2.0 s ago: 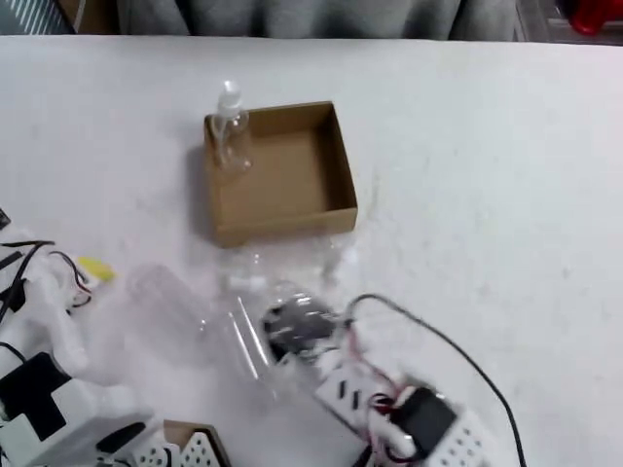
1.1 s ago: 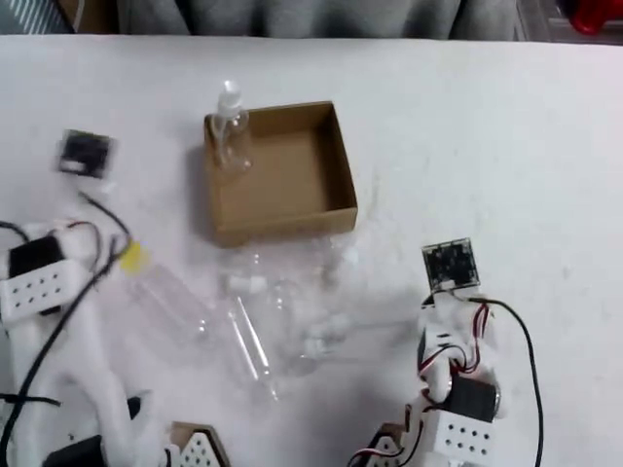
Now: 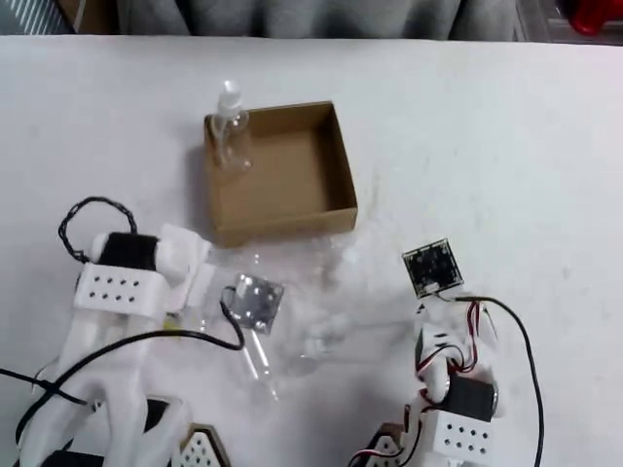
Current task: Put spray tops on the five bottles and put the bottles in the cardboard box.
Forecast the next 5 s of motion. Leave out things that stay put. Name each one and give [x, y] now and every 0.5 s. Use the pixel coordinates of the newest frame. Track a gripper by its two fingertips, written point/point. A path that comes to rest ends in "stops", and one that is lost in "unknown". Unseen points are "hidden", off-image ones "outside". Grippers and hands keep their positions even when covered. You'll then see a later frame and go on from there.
clear plastic bottle: [173, 306] hidden hidden hidden [148, 313] [147, 301] [147, 296] stops
clear plastic bottle: [248, 344] [247, 346] [244, 346] [232, 344] [219, 343] [197, 344] stops
clear plastic bottle: [287, 327] [287, 327] [285, 328] [278, 329] [272, 331] [266, 334] stops
left gripper: [175, 334]/[164, 297] [164, 343]/[152, 304] [156, 350]/[141, 310] [160, 348]/[133, 311] [163, 347]/[126, 313] [170, 307]/[122, 302] [179, 294]/[125, 288] [191, 280]/[127, 276] [204, 279]/[135, 267] [196, 279]/[135, 267] [183, 280]/[133, 269]

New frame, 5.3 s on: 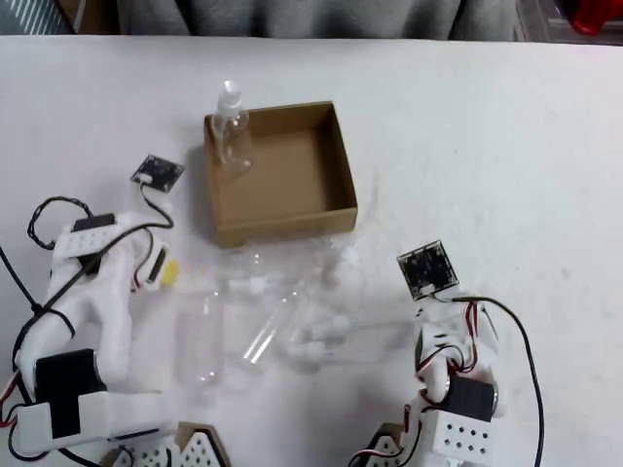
clear plastic bottle: [150, 294] [150, 295] [151, 296] [151, 297] [150, 296] [149, 292] [161, 283] [160, 283] [159, 284] [157, 287] [156, 289]
left gripper: [175, 281]/[132, 270] [183, 280]/[132, 270] [191, 279]/[132, 270] [199, 277]/[132, 270] [195, 280]/[132, 268] [182, 266]/[135, 262] [192, 253]/[144, 253] [192, 255]/[143, 254] [199, 259]/[142, 254] [203, 263]/[141, 255] [191, 264]/[139, 257]

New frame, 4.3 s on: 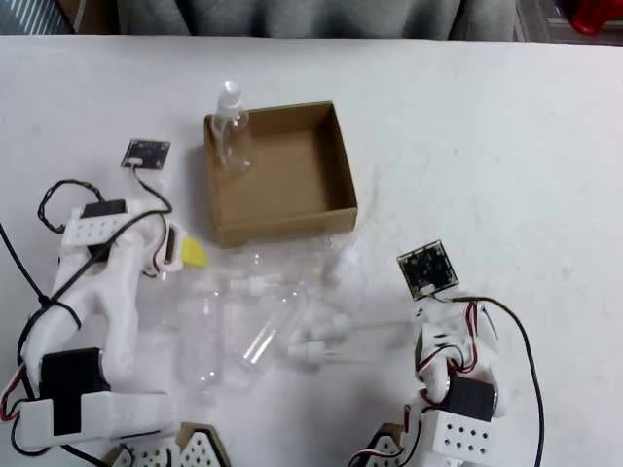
clear plastic bottle: [158, 286] [156, 288] [153, 290] [147, 291] stops
left gripper: [207, 263]/[141, 255] [196, 264]/[140, 256] [185, 264]/[137, 258] [176, 263]/[131, 259] [172, 263]/[128, 260] stops
right gripper: [424, 304]/[437, 300] [424, 304]/[437, 300] [425, 304]/[438, 300] [427, 304]/[440, 300] [417, 320]/[428, 313] [385, 345]/[389, 331] [350, 362]/[345, 339] [333, 347]/[327, 319] [328, 339]/[323, 315] [329, 332]/[324, 316] [375, 285]/[386, 272]

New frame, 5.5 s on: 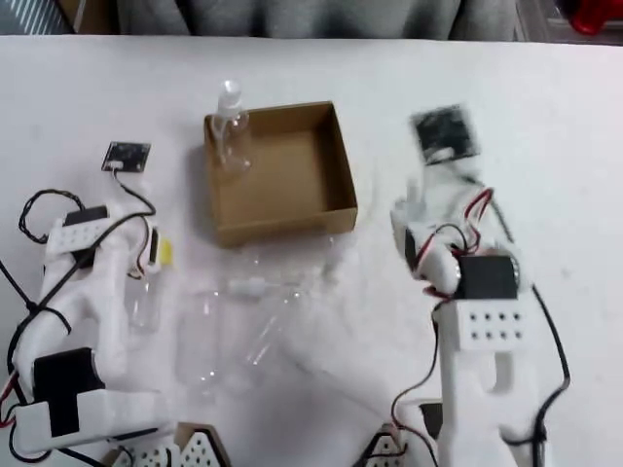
clear plastic bottle: [145, 288] [145, 288] [144, 270] [160, 248] [174, 207] [202, 195] [222, 211] [224, 215] stops
white spray top with tube: [413, 201] [361, 184] [335, 179] [338, 170] [358, 150] [372, 150] [351, 175] [303, 162] [290, 108] [283, 103] [268, 108]
left gripper: [171, 259]/[128, 257] [171, 259]/[128, 257] [168, 237]/[125, 237] [188, 219]/[138, 216] [205, 185]/[151, 179] [234, 175]/[183, 162] [254, 194]/[204, 178] [256, 198]/[206, 184] stops
right gripper: [404, 219]/[425, 211] [342, 189]/[373, 179] [315, 176]/[347, 168] [320, 163]/[351, 159] [346, 136]/[377, 137] [359, 134]/[385, 126] [332, 164]/[359, 148] [279, 151]/[308, 133] [266, 91]/[305, 81] [261, 85]/[309, 82] [248, 93]/[290, 90]

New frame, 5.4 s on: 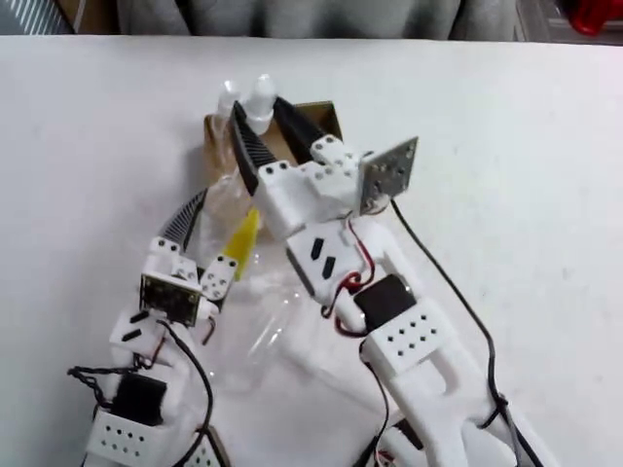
clear plastic bottle: [225, 219] [224, 220] [224, 220] [224, 220] [223, 221] [217, 217] [210, 213] [202, 209] [195, 202] [200, 198] [198, 199]
white spray top with tube: [256, 113] [246, 149] [240, 164] [236, 172] [228, 172] [212, 167] [196, 162] [180, 158] [170, 149] [183, 131] [177, 133]
left gripper: [257, 203]/[207, 189] [257, 203]/[207, 189] [257, 203]/[207, 189] [257, 204]/[208, 189] [255, 203]/[206, 189] [244, 197]/[194, 186] [233, 191]/[182, 183] [221, 185]/[170, 181] [215, 175]/[162, 174] [222, 165]/[170, 163] [218, 165]/[166, 163]
right gripper: [237, 100]/[275, 96] [226, 142]/[265, 130] [235, 134]/[274, 119] [281, 106]/[292, 105] [249, 131]/[260, 128] [253, 168]/[263, 165] [257, 205]/[267, 202] [242, 253]/[252, 248] [222, 266]/[231, 261] [208, 275]/[215, 269] [200, 274]/[210, 263]

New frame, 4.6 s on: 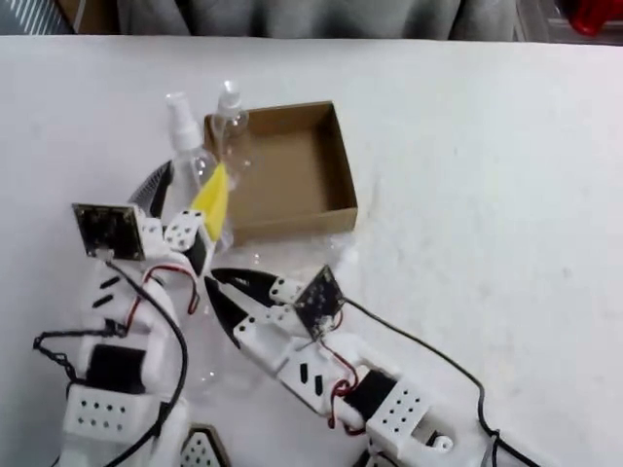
clear plastic bottle: [201, 197] [198, 199] [199, 200] [203, 201] [206, 201] [206, 187] [206, 172] [210, 164] [219, 165] [225, 169] [227, 170]
white spray top with tube: [185, 127] [175, 134] [172, 142] [173, 151] [173, 160] [183, 144] [193, 128] [203, 119] [214, 119] [220, 123] [222, 125]
left gripper: [223, 162]/[171, 161] [217, 166]/[164, 164] [216, 170]/[163, 168] [218, 173]/[165, 172] [219, 177]/[166, 176] [225, 160]/[174, 158] [232, 143]/[182, 139] [238, 134]/[191, 130] [246, 138]/[201, 134] [250, 143]/[207, 139] [251, 145]/[208, 141]
right gripper: [205, 277]/[212, 270] [198, 273]/[209, 261] [206, 258]/[218, 246] [224, 234]/[233, 226] [241, 211]/[249, 206] [277, 200]/[286, 195] [313, 189]/[322, 184] [335, 182]/[344, 177] stops

